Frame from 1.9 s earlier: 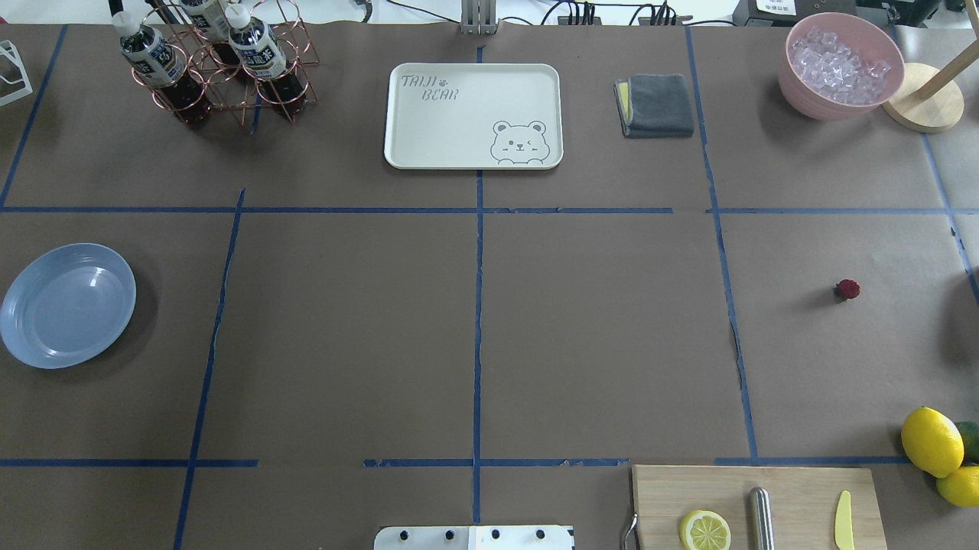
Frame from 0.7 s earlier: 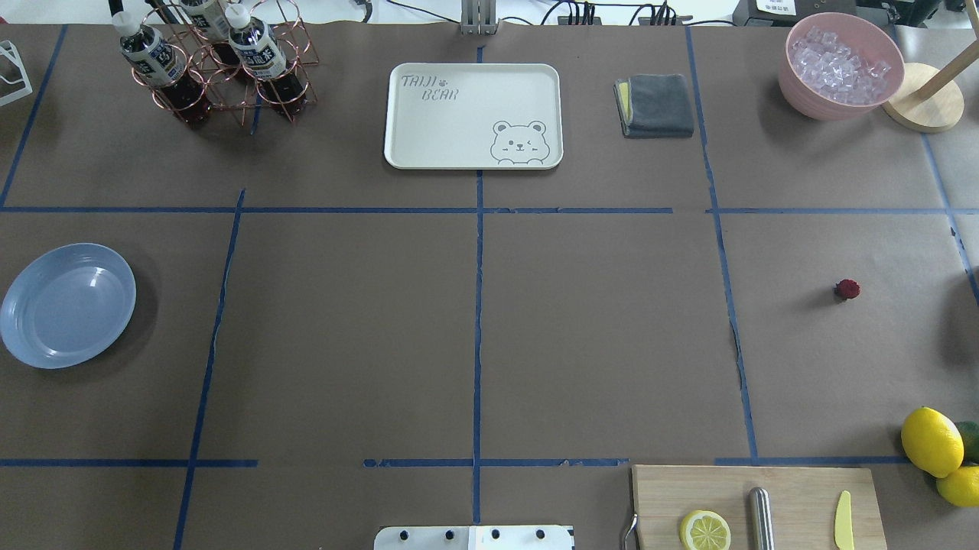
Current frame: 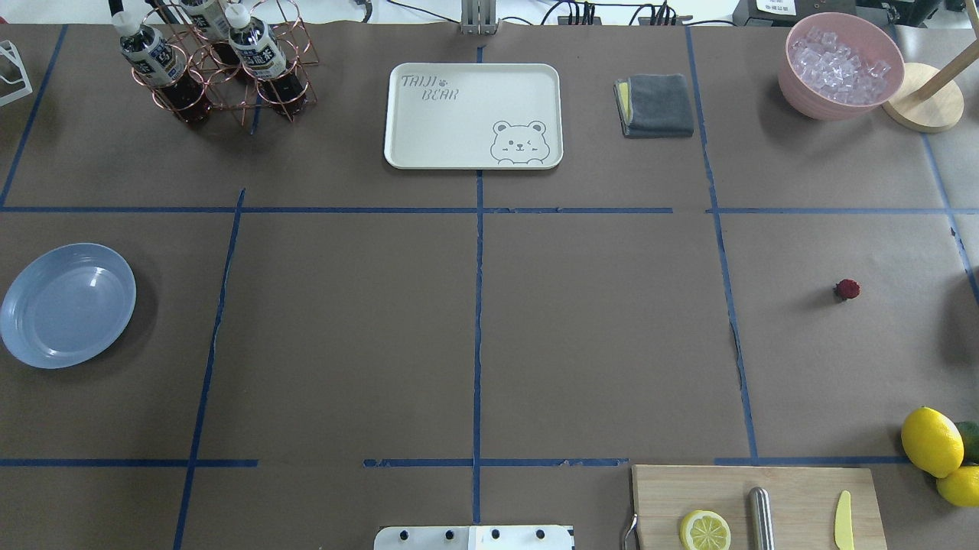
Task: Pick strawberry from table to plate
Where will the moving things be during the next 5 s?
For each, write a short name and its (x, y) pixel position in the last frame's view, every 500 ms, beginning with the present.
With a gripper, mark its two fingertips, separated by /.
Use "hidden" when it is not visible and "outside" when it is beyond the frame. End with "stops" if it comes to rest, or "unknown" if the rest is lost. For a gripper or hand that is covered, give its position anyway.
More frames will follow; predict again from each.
blue plate: (67, 306) (67, 306) (67, 306) (67, 306) (67, 306) (69, 312) (161, 284) (308, 285) (465, 332) (472, 334) (474, 318)
robot's left gripper: outside outside outside outside/(16, 297) (1, 294)/(32, 306) (26, 302)/(32, 305) (93, 272)/(95, 273) (258, 274)/(261, 273) (401, 335)/(404, 335) (411, 339)/(414, 339) (415, 325)/(418, 324)

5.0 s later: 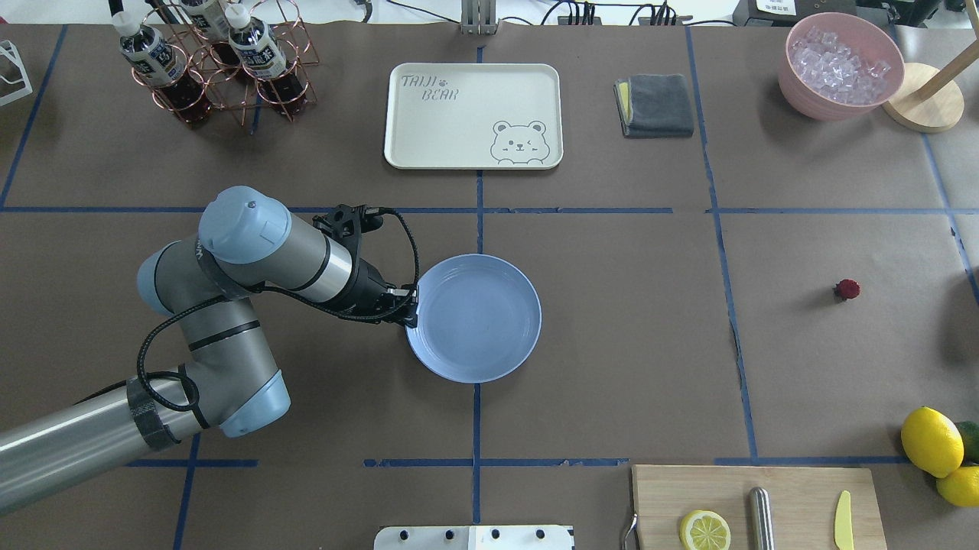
red strawberry: (846, 289) (846, 289) (846, 289) (846, 289) (846, 289) (846, 289) (843, 288) (831, 285) (820, 283) (661, 300) (522, 312)
robot's left gripper: (415, 325)/(418, 324) (419, 326)/(422, 326) (417, 327)/(427, 325) (399, 312)/(433, 307) (368, 308)/(406, 302) (366, 308)/(404, 301) (364, 308)/(403, 301) (364, 309)/(403, 302) (365, 307)/(404, 301) (342, 302)/(380, 295) (303, 299)/(341, 291)
robot's right gripper: outside outside outside (962, 273)/outside (848, 278)/(899, 278) (830, 278)/(882, 278) (827, 285)/(877, 284) (832, 289)/(866, 288) (808, 282)/(826, 282) (628, 299)/(647, 305) (485, 301)/(504, 310)

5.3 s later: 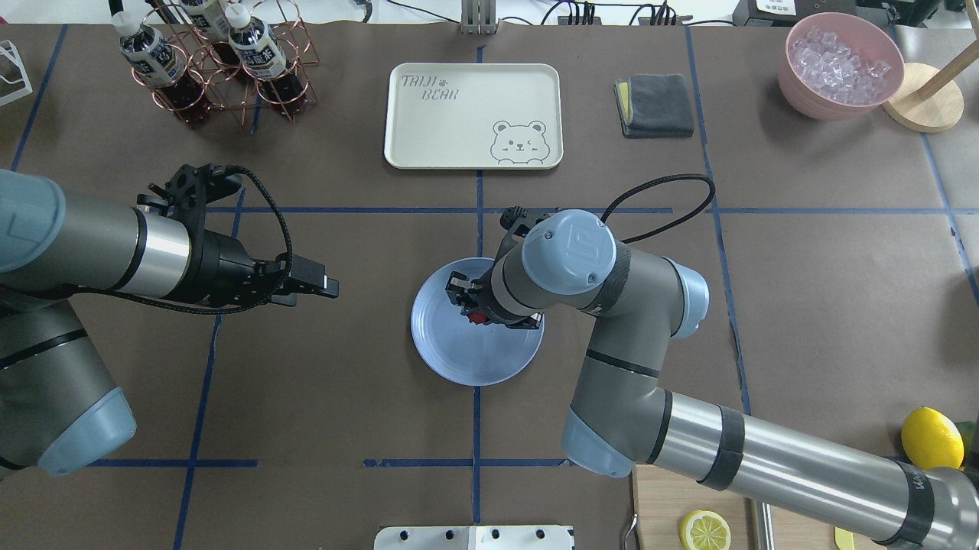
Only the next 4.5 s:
robot's left gripper: (300, 299)/(338, 291) (301, 298)/(340, 290) (303, 299)/(341, 291) (300, 299)/(339, 291) (228, 288)/(271, 289) (65, 246)/(112, 266) outside outside outside outside
robot's right gripper: (465, 305)/(484, 313) (465, 307)/(484, 315) (465, 310)/(487, 319) (453, 300)/(505, 322) (571, 283)/(628, 302) (801, 264)/(859, 265) outside outside stops

